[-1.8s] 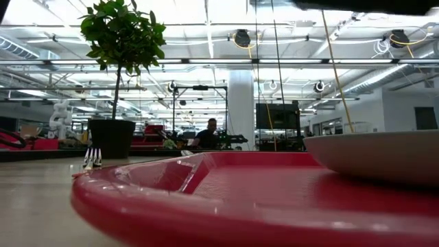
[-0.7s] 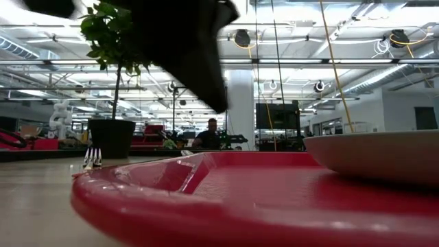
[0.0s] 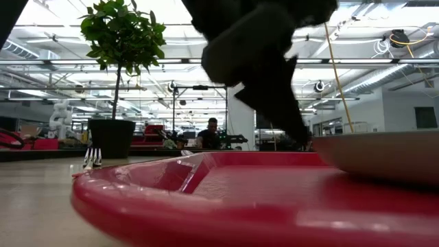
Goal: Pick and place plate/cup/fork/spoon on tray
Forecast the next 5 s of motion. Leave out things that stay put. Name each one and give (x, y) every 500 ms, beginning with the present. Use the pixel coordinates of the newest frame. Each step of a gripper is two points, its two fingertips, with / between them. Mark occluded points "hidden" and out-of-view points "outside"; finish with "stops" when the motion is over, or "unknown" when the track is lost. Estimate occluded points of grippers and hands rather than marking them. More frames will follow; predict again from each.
fork with orange handle: (89, 164) (89, 164) (89, 164) (89, 164) (89, 164) (86, 164) (82, 165) (76, 165) (71, 165) (67, 165) (65, 165)
robot's left gripper: (306, 140)/(306, 140) (303, 125)/(303, 126) (154, 91)/(155, 91) (73, 143)/(80, 152) (90, 142)/(115, 150) (69, 162)/(90, 163) (58, 152)/(75, 154) (74, 154)/(90, 156) (63, 159)/(80, 161) (70, 170)/(82, 171) (80, 169)/(83, 169)

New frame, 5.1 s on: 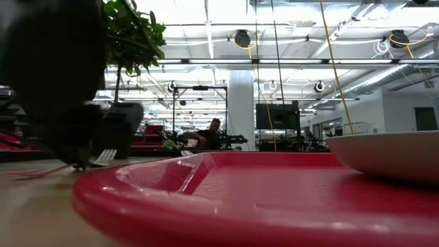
fork with orange handle: (64, 165) (147, 130) (229, 95) (306, 58) (296, 80) (276, 112) (259, 138) (257, 139) (256, 140) (253, 142) (269, 175)
robot's left gripper: (81, 166)/(85, 166) (122, 136)/(124, 136) (237, 91)/(241, 89) (316, 71)/(320, 67) (301, 83)/(304, 79) (290, 116)/(294, 113) (282, 140)/(286, 137) (282, 140)/(286, 138) (278, 143)/(283, 140) (275, 145)/(280, 142) (268, 149)/(285, 139)

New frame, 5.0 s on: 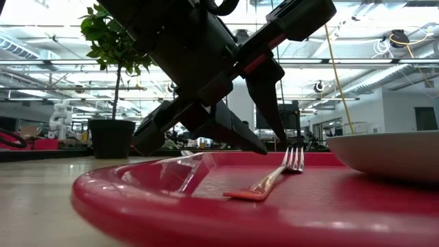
red tray: (268, 199) (268, 199) (268, 199) (268, 199) (268, 199) (268, 199) (272, 199) (284, 199) stops
fork with orange handle: (270, 178) (270, 178) (270, 178) (270, 178) (270, 178) (271, 178) (274, 178) (299, 181) (311, 183) (314, 182) (291, 178)
robot's left gripper: (268, 149)/(285, 139) (288, 96)/(308, 82) (288, 10)/outside (242, 98)/(242, 98) (248, 128)/(248, 129) (231, 165)/(231, 165) (249, 187)/(249, 187) (284, 191)/(284, 191) (313, 178)/(313, 178) (337, 180)/(337, 180) (330, 142)/(330, 142)

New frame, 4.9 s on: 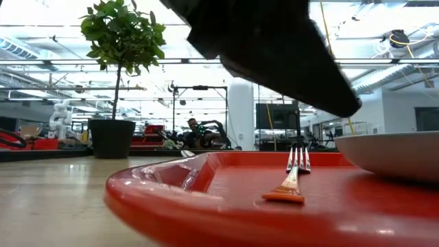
fork with orange handle: (291, 178) (291, 178) (304, 178) (312, 177) (314, 178) (317, 179) (323, 180) (338, 181) (342, 181) stops
robot's left gripper: (347, 121)/(347, 121) (291, 170)/(291, 170) (296, 181)/(296, 181) (376, 96)/(376, 96) (312, 174)/(312, 174) (350, 166)/(351, 166) (346, 202)/(346, 202) (360, 201)/(360, 201) (387, 148)/(388, 148) (293, 55)/(293, 55) (237, 104)/(240, 104)

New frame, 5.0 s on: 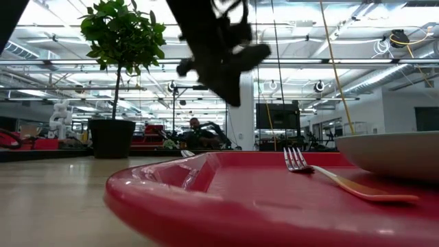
spoon with orange handle: (190, 154) (190, 154) (190, 154) (190, 154) (193, 154) hidden hidden hidden (239, 71) (270, 15) (244, 26)
robot's left gripper: (237, 104)/(240, 104) (211, 131)/(223, 130) (203, 147)/(222, 144) (202, 155)/(211, 154) (202, 164)/(211, 163) (202, 160)/(209, 161) (208, 160)/(209, 160) (218, 127)/(218, 127) (246, 88)/(246, 88) (288, 22)/(288, 22) (291, 11)/(291, 10)
robot's right gripper: outside outside outside outside outside outside outside outside outside outside outside/(304, 2)

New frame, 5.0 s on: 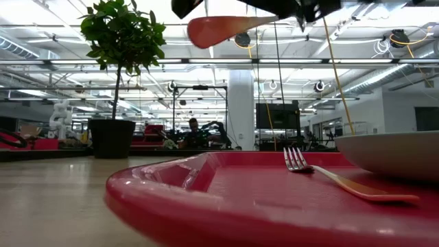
spoon with orange handle: (244, 26) (237, 23) (233, 21) (255, 23) (276, 19) (282, 17) (283, 18) (284, 20) (282, 24) (281, 27) (278, 23)
robot's left gripper: (291, 11)/(291, 10) (293, 0)/(293, 0) outside outside (289, 5)/outside (309, 35)/outside (328, 41)/(347, 20) (334, 34)/(346, 20) (321, 50)/(335, 35) (329, 41)/(331, 39) (328, 38)/(330, 35)
robot's right gripper: outside/(304, 2) (322, 18)/(294, 29) (320, 17)/(319, 17) (338, 29)/(337, 29) (363, 52)/(363, 52) (359, 52)/(359, 52) (360, 53)/(360, 53) (360, 53)/(360, 53) (355, 56)/(355, 56) (356, 57)/(355, 56) (390, 20)/(368, 3)

